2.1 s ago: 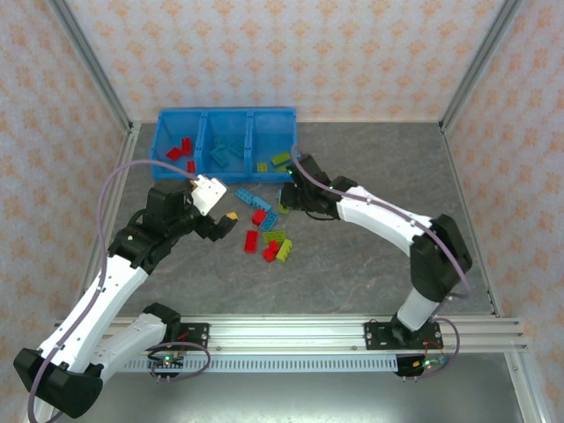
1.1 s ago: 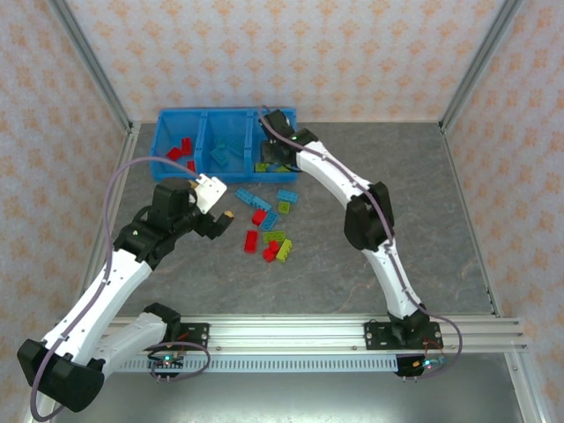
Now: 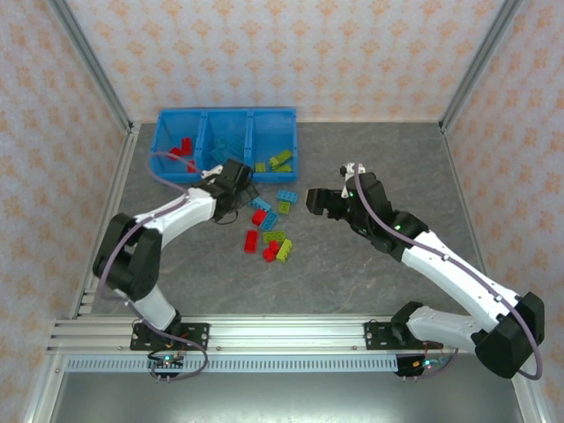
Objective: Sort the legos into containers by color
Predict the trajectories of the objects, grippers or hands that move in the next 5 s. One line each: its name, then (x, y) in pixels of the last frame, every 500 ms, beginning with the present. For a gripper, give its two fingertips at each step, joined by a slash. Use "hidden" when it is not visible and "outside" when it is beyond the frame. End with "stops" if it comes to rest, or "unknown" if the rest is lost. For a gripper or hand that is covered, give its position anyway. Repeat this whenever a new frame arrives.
robot's left gripper: (222, 207)/(247, 191) (239, 203)/(255, 193) (235, 204)/(242, 199) (213, 139)/(220, 134) (218, 140)/(231, 133) (200, 143)/(215, 137) (209, 199)/(228, 212) (205, 201)/(231, 224) (198, 200)/(225, 222) stops
robot's right gripper: (312, 193)/(340, 194) (313, 193)/(341, 195) (309, 189)/(337, 192) (306, 190)/(334, 194) (318, 188)/(346, 192) (296, 198)/(324, 201) (258, 204)/(285, 203) (248, 206)/(273, 201) (251, 207)/(271, 201) (255, 201)/(281, 193) (254, 208)/(278, 200)

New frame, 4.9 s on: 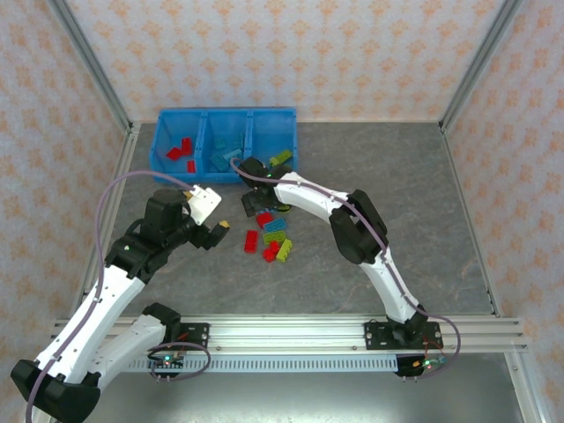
long blue brick: (265, 211) (262, 214) (243, 224) (241, 225) (244, 227) (244, 228) (245, 230) (248, 229) (251, 228) (253, 227) hidden
red square brick: (264, 219) (264, 223) (264, 231) (264, 231) (264, 231) (264, 231) (264, 231) (267, 227) (271, 223) stops
long red brick: (251, 241) (251, 241) (247, 252) stops
small red brick: (269, 256) (268, 256) (264, 273) stops
small red brick: (274, 247) (275, 252) (287, 281) stops
wide long green brick: (274, 237) (275, 239) (279, 249) stops
narrow lime green brick: (284, 250) (286, 251) (295, 258) stops
robot's left gripper: (196, 199)/(223, 221) (196, 199)/(223, 221) (193, 198)/(221, 220) (219, 212)/(243, 212) (235, 219)/(244, 218) (229, 215)/(247, 212) (231, 233)/(253, 226) (237, 237)/(258, 228) (239, 234)/(259, 225) (237, 223)/(255, 218) (203, 122)/(222, 115)
robot's right gripper: (254, 208)/(278, 199) (257, 207)/(273, 201) (253, 183)/(272, 178) (282, 183)/(308, 183) (295, 193)/(323, 192) stops

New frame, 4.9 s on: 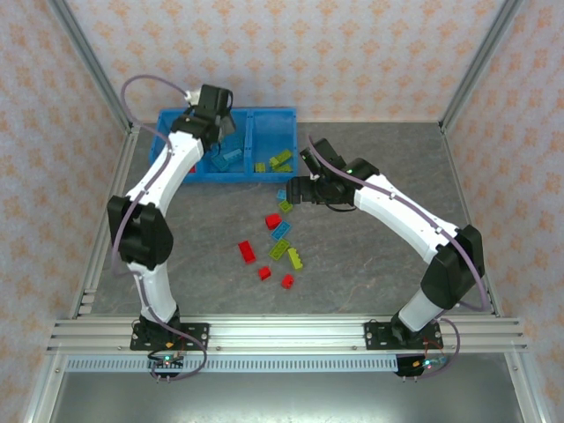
red square brick: (273, 221) (273, 221) (273, 221) (272, 222) (271, 222) (269, 214) (263, 179) hidden hidden hidden (182, 155)
robot's left gripper: (205, 131)/(223, 123) (211, 133)/(233, 127) (204, 143)/(235, 145) (198, 207)/(225, 231) (195, 210)/(221, 236) (194, 206)/(224, 227) (234, 183)/(255, 214) (262, 168)/(273, 191) (260, 172)/(265, 182) (169, 119)/(179, 118) (171, 137)/(190, 134)
robot's right gripper: (294, 194)/(322, 194) (300, 195)/(330, 195) (282, 216)/(307, 211) (261, 223)/(281, 217) (265, 223)/(279, 219) (264, 219)/(275, 217) (260, 179)/(270, 180) (263, 184)/(271, 186) (262, 178)/(280, 183) (301, 165)/(325, 174) (308, 171)/(334, 180)

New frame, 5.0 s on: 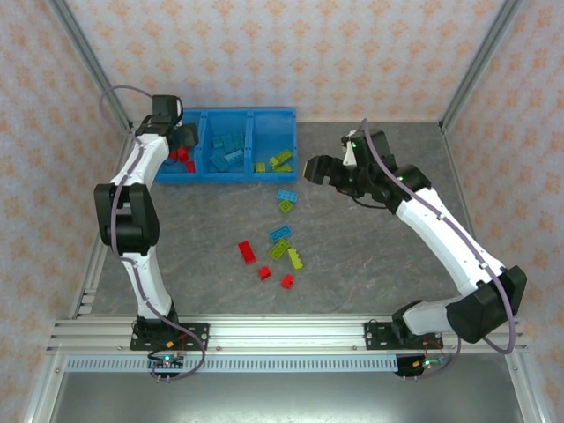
small green square brick: (285, 206) (285, 206) (285, 206) (286, 209) hidden (268, 166) stops
robot's left gripper: (171, 137)/(190, 134) (214, 150)/(239, 165) (216, 196)/(234, 220) (211, 205)/(228, 229) (207, 206)/(225, 228) (201, 200)/(224, 224) (189, 195)/(221, 210) (218, 242)/(242, 233) (236, 259)/(254, 252) (239, 247)/(245, 244) (181, 153)/(187, 150)
robot's right gripper: (309, 172)/(334, 181) (293, 206)/(318, 209) (279, 206)/(297, 206) (280, 207)/(290, 207) (280, 165)/(289, 166) (263, 151)/(277, 150) (278, 141)/(296, 141) (309, 203)/(335, 206) (302, 211)/(328, 213) (298, 215)/(322, 217) (286, 226)/(309, 226)

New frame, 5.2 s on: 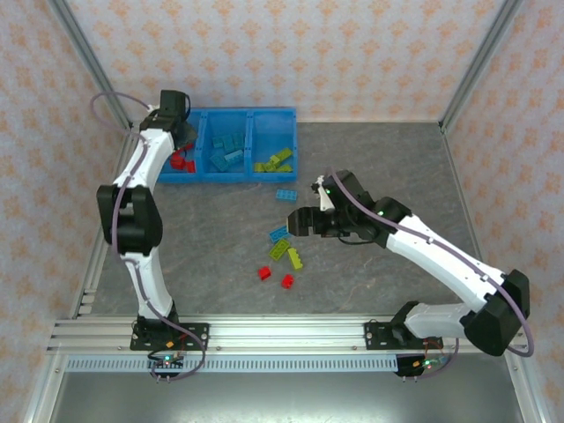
long blue brick: (280, 234) (280, 234) (280, 234) (280, 234) hidden hidden hidden hidden hidden (234, 166) (234, 166)
long blue brick: (286, 195) (286, 195) (286, 195) (286, 195) hidden (286, 195) (286, 195) hidden hidden hidden (244, 135)
robot's left gripper: (176, 141)/(181, 138) (171, 146)/(185, 140) (207, 180)/(222, 185) (201, 216)/(222, 233) (174, 209)/(206, 223) (164, 208)/(198, 219) (164, 208)/(199, 219) (194, 211)/(224, 231) (195, 210)/(224, 232) (195, 211)/(225, 232) (183, 207)/(215, 227)
robot's right gripper: (291, 226)/(314, 225) (299, 226)/(323, 227) (282, 233)/(310, 232) (268, 238)/(288, 231) (250, 184)/(269, 180) (223, 150)/(239, 142) (224, 150)/(246, 137) (275, 170)/(304, 174) (269, 194)/(297, 196) (280, 197)/(296, 198) (254, 153)/(272, 152)

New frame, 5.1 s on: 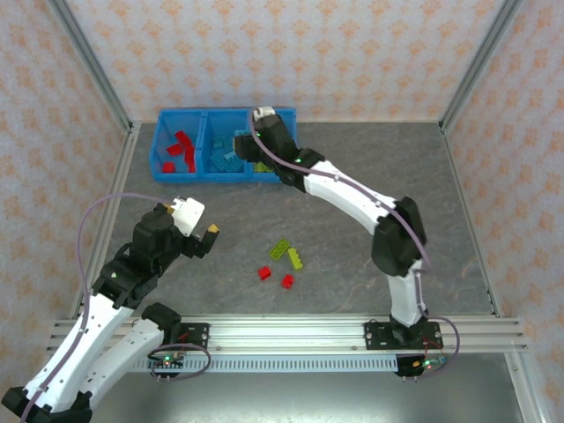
long blue brick: (244, 135) (231, 167) stops
small red brick: (264, 273) (264, 273) (264, 273) hidden hidden hidden hidden hidden (182, 168) stops
robot's left gripper: (178, 206)/(212, 225) (176, 206)/(210, 224) (188, 209)/(220, 226) (239, 246)/(264, 258) (258, 269)/(269, 276) (254, 246)/(259, 248) (170, 151)/(176, 149) (168, 145)/(176, 142) (165, 142)/(180, 136) (253, 230)/(269, 233) (286, 274)/(301, 283)
robot's right gripper: (241, 141)/(258, 138) (218, 153)/(239, 143) (240, 148)/(264, 138) (300, 212)/(329, 209) (306, 222)/(335, 221) (299, 232)/(327, 231) (294, 228)/(321, 228) (302, 221)/(328, 220) (302, 219)/(330, 219) (313, 208)/(342, 212) (328, 208)/(358, 215)

